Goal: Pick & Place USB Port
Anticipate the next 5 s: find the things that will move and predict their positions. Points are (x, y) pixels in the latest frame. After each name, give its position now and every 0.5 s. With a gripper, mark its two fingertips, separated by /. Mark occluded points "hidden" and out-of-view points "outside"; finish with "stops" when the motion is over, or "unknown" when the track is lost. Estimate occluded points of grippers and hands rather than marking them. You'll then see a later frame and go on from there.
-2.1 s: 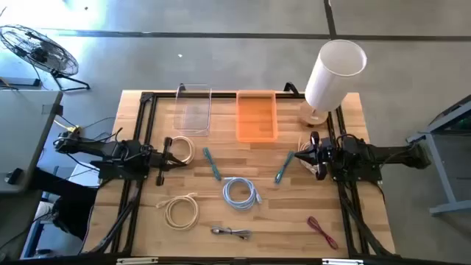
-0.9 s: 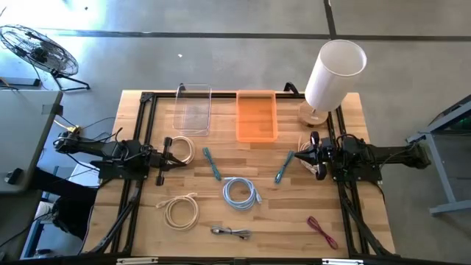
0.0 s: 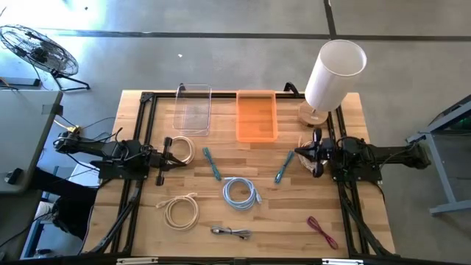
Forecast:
white coiled cable: (313, 155) (313, 155) (313, 155) (313, 155) (313, 155) (313, 155) (313, 155) (313, 155) (313, 155) (308, 151) (284, 132)
robot's left gripper: (187, 166)/(187, 166) (187, 166)/(187, 166) (186, 167)/(186, 167) (187, 161)/(187, 161) (187, 153)/(187, 153) (188, 151)/(188, 151) (188, 153)/(188, 153) (187, 156)/(187, 156) (187, 157)/(187, 157) (187, 157)/(187, 157) (184, 164)/(184, 164)
robot's right gripper: (294, 150)/(294, 150) (295, 147)/(295, 147) (295, 146)/(295, 145) (295, 145)/(295, 145) (308, 133)/(308, 133) (319, 140)/(319, 140) (313, 159)/(314, 156) (310, 170)/(313, 162) (307, 170)/(311, 163) (308, 168)/(309, 166) (298, 167)/(299, 165)

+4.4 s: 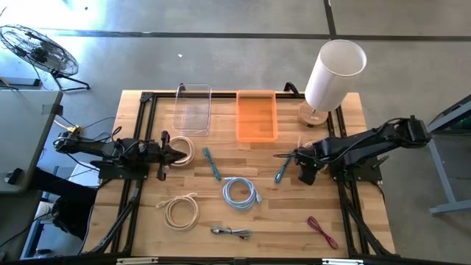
white coiled cable: (313, 155) (289, 136) (264, 116) (256, 104) (257, 111) (256, 117) stops
robot's left gripper: (187, 156)/(187, 156) (185, 163)/(185, 163) (175, 167)/(175, 167) (169, 166)/(169, 166) (164, 176)/(164, 176) (161, 180)/(161, 180) (165, 181)/(165, 181) (171, 175)/(171, 175) (171, 174)/(171, 175) (173, 173)/(173, 173) (176, 171)/(176, 171)
robot's right gripper: (308, 169)/(309, 167) (302, 167)/(304, 165) (263, 142)/(264, 140) (248, 122)/(250, 120) (250, 117)/(253, 113) (242, 124)/(249, 115) (256, 156)/(255, 144) (284, 170)/(278, 160) (292, 171)/(286, 162) (288, 173)/(283, 164) (284, 171)/(284, 171)

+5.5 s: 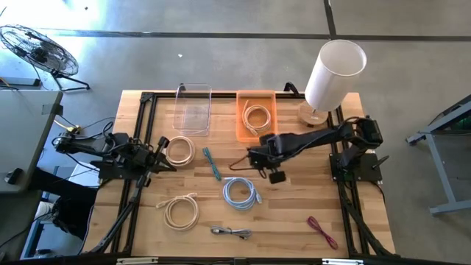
teal bundled cable: hidden (221, 121) (212, 132) (209, 136) (208, 140) (208, 143) (210, 149) (210, 148) (210, 147) hidden hidden
robot's left gripper: (176, 170)/(176, 171) (159, 152)/(159, 152) (161, 140)/(161, 141) (176, 139)/(174, 153) (195, 135)/(195, 150) (209, 130)/(209, 144) (215, 139)/(213, 153) (214, 148)/(212, 154) (215, 150)/(215, 151) (209, 141)/(209, 142) (195, 119)/(195, 120)
robot's right gripper: (268, 160)/(268, 160) (228, 127)/(228, 126) (218, 136)/(218, 135) (215, 139)/(215, 138) (215, 142)/(215, 141) (215, 145)/(215, 144) (215, 146)/(215, 145) (217, 146)/(216, 145) (218, 145)/(218, 143) (228, 132)/(230, 123) (243, 136)/(246, 124)

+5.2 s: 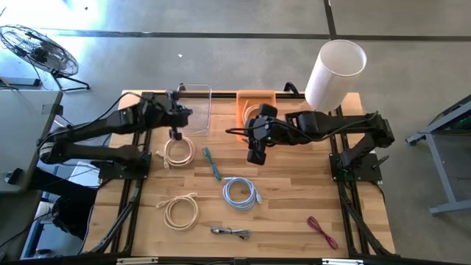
white coiled cable: (178, 151) (178, 151) (178, 151) (178, 151) (178, 151) (179, 151) (180, 152) (192, 149) (212, 150) (216, 159) (216, 161)
robot's left gripper: (192, 110)/(192, 111) (195, 109)/(195, 117) (197, 133)/(194, 141) (182, 155)/(180, 162) (175, 163)/(173, 171) (178, 159)/(176, 166) (178, 167)/(178, 169) (196, 163)/(196, 165) (206, 171)/(205, 173) (211, 179)/(210, 181) (208, 179)/(208, 181)
robot's right gripper: (243, 140)/(246, 129) (244, 145)/(246, 135) (247, 149)/(249, 139) (249, 151)/(250, 141) (250, 156)/(250, 147) (250, 162)/(250, 152) (251, 165)/(250, 156) (258, 167)/(256, 158) (251, 171)/(248, 155) (235, 154)/(234, 136) (232, 157)/(230, 140)

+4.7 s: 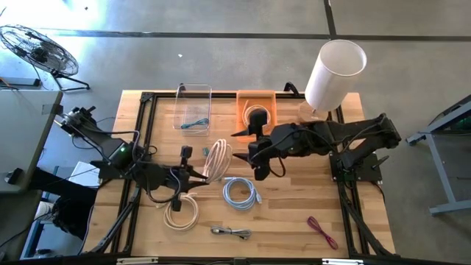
white coiled cable: (217, 160) (215, 162) (215, 164) (214, 165) (215, 161) (226, 141) (245, 120) (255, 114) (258, 111) stops
robot's left gripper: (210, 180)/(209, 182) (207, 180)/(207, 183) (206, 181)/(206, 183) (205, 184)/(204, 186) (206, 180)/(204, 186) (198, 162)/(196, 171) (192, 156)/(190, 164) (190, 155)/(188, 163) (186, 150)/(185, 157) (181, 157)/(178, 164) (202, 156)/(196, 160)
robot's right gripper: (234, 154)/(232, 137) (229, 157)/(227, 139) (227, 159)/(224, 141) (218, 158)/(215, 142) (217, 147)/(216, 144) (236, 117)/(237, 115) (255, 102)/(256, 101) (262, 102)/(266, 96) (256, 119)/(262, 106) (258, 158)/(258, 144) (266, 169)/(266, 154)

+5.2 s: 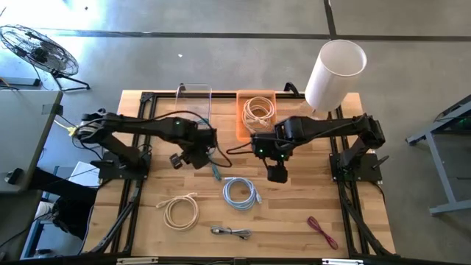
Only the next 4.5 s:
teal bundled cable: (212, 163) (212, 163) (212, 163) hidden (207, 112) (205, 98) (203, 94) (200, 103) (198, 111) (198, 113)
robot's left gripper: (203, 157)/(198, 160) (212, 162)/(207, 164) (214, 164)/(209, 166) (208, 159)/(207, 160) (206, 138)/(206, 139) (196, 89)/(196, 89) (202, 102)/(202, 102) (200, 99)/(204, 103) (201, 99)/(202, 108) (178, 109)/(179, 119)
robot's right gripper: (273, 172)/(275, 157) (283, 170)/(287, 155) (284, 168)/(288, 152) (283, 164)/(286, 148) (282, 161)/(286, 145) (280, 157)/(284, 141) (281, 160)/(285, 144) (281, 158)/(285, 142) (284, 156)/(288, 140) (306, 183)/(310, 168)

